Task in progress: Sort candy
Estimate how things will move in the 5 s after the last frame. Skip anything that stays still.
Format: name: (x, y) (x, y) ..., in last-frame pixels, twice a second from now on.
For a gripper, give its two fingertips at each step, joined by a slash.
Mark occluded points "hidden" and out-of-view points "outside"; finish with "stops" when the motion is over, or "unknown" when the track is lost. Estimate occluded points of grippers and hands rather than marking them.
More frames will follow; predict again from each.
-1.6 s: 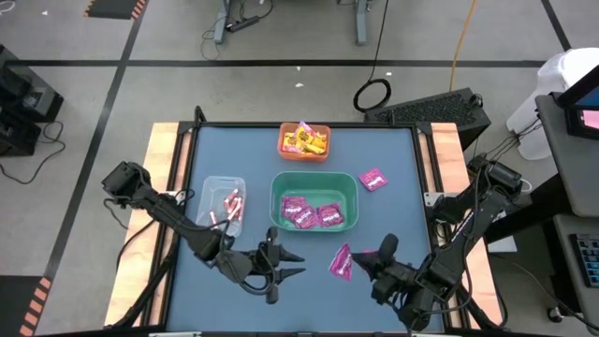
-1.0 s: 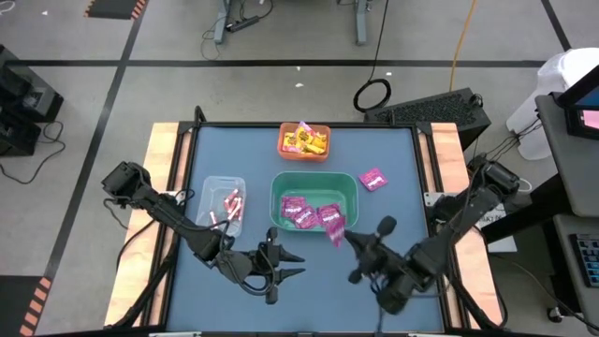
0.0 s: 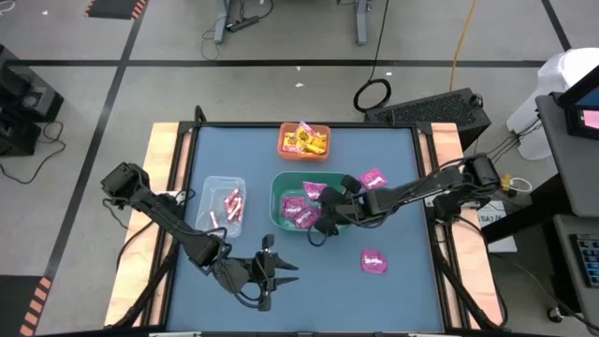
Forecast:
pink candy packet: (373, 261) (373, 261) (373, 261) (373, 261) (373, 261) (373, 261) (374, 261) (374, 264) (368, 277) (352, 270) (352, 249)
robot's right gripper: (323, 200)/(323, 200) (324, 203)/(324, 203) (323, 205)/(326, 200) (344, 244)/(345, 236) (385, 291)/(386, 282) (387, 269)/(390, 253) (382, 266)/(384, 252) (381, 268)/(382, 262) (375, 277)/(375, 277) (351, 268)/(351, 268) (355, 239)/(355, 239)

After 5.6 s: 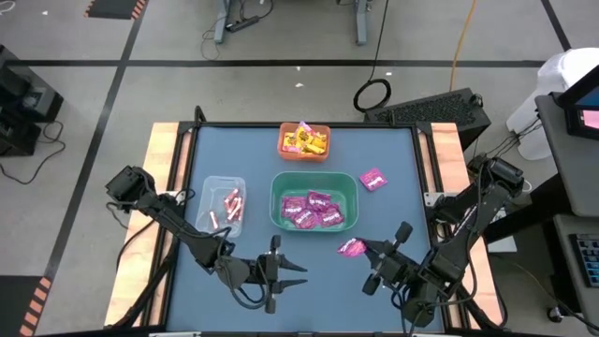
pink candy packet: (352, 247) (348, 252) (348, 250) (345, 246) (343, 243) (343, 240) (339, 234) (332, 214) (330, 199) (328, 189) (327, 195)
robot's left gripper: (308, 271)/(307, 281) (310, 266)/(309, 276) (309, 266)/(309, 275) (310, 264)/(309, 272) (310, 264)/(309, 273) (310, 264)/(309, 273) (310, 264)/(309, 273) (309, 254)/(310, 263) (302, 251)/(303, 259) stops
robot's right gripper: (356, 239)/(356, 239) (353, 239)/(353, 239) (353, 238)/(353, 238) (351, 233)/(351, 233) (349, 230)/(350, 230) (345, 238)/(345, 238) (341, 240)/(341, 240) (334, 212)/(334, 212) (333, 189)/(333, 188) (337, 190)/(337, 190) (335, 196)/(335, 196)

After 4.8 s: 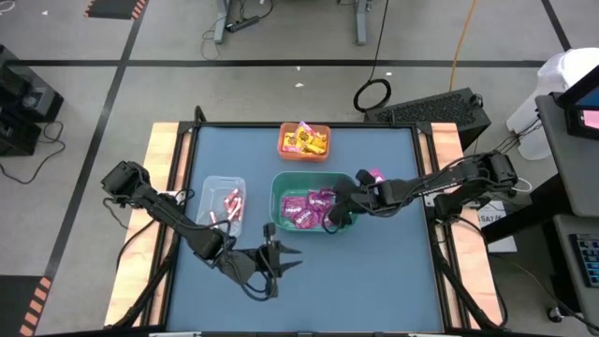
pink candy packet: (328, 194) (327, 198) (327, 206) stops
robot's right gripper: (337, 195)/(337, 194) (335, 199)/(335, 198) (332, 209)/(335, 200) (363, 191)/(369, 183) (371, 193)/(378, 186) (369, 195)/(375, 188) (371, 189)/(377, 184) (370, 188)/(376, 182) (370, 186)/(375, 182) (370, 193)/(371, 193) (373, 199)/(373, 198)

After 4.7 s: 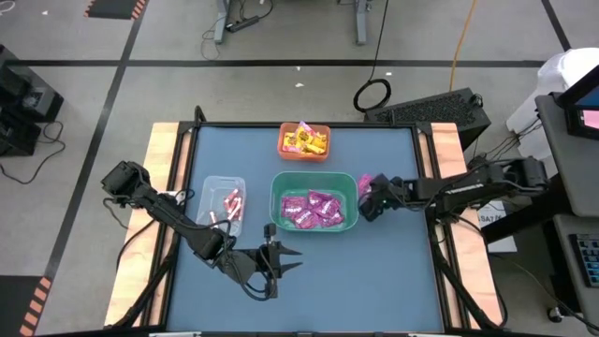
pink candy packet: (367, 185) (368, 190) (368, 191) (368, 190) (368, 190) (369, 190) (369, 190) (370, 185) (372, 191) (370, 199) (368, 207)

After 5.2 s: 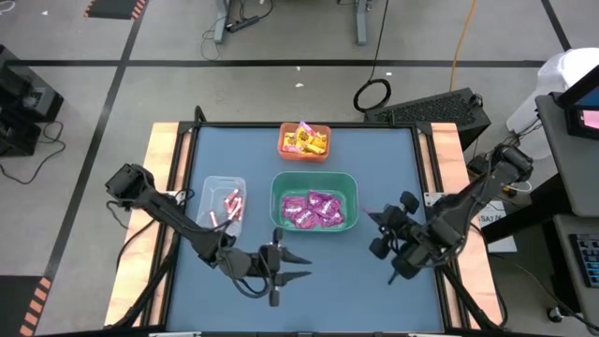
pink candy packet: (368, 211) (373, 217) (378, 224) (375, 224) (368, 219) (364, 220) (351, 237) (337, 245) (330, 229) (324, 216) (319, 213)
robot's left gripper: (311, 263)/(310, 272) (318, 284)/(317, 294) (336, 303)/(335, 314) (350, 309)/(347, 321) (360, 293)/(358, 304) (355, 305)/(352, 316) (342, 322)/(340, 334) (323, 314)/(322, 325) (316, 296)/(315, 306) (312, 289)/(312, 300) (309, 252)/(311, 261)
robot's right gripper: (370, 213)/(370, 213) (387, 217)/(387, 217) (390, 227)/(390, 227) (380, 226)/(380, 226) (374, 224)/(374, 224) (371, 226)/(371, 226) (359, 240)/(359, 240) (342, 251)/(342, 251) (336, 238)/(336, 238) (329, 207)/(329, 207) (320, 210)/(322, 205)

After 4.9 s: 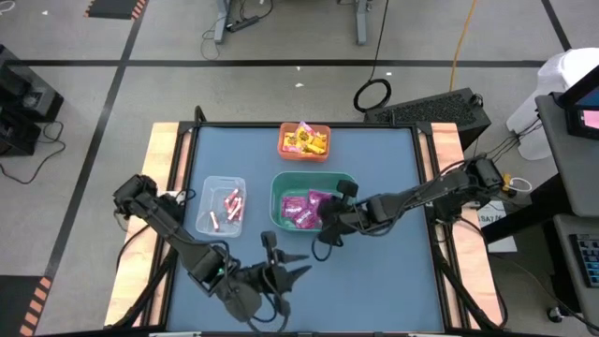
robot's left gripper: (309, 258)/(311, 267) (308, 234)/(310, 243) (296, 211)/(299, 219) (292, 210)/(293, 219) (285, 201)/(286, 209) (269, 200)/(270, 204) (255, 204)/(255, 204) (248, 209)/(248, 209) (247, 208)/(247, 208) stops
robot's right gripper: (321, 208)/(322, 206) (329, 214)/(330, 201) (368, 203)/(368, 201) (374, 211)/(374, 211) (374, 212)/(374, 212) (373, 215)/(373, 215) (375, 215)/(375, 215) (375, 217)/(375, 217) (377, 215)/(377, 215) stops

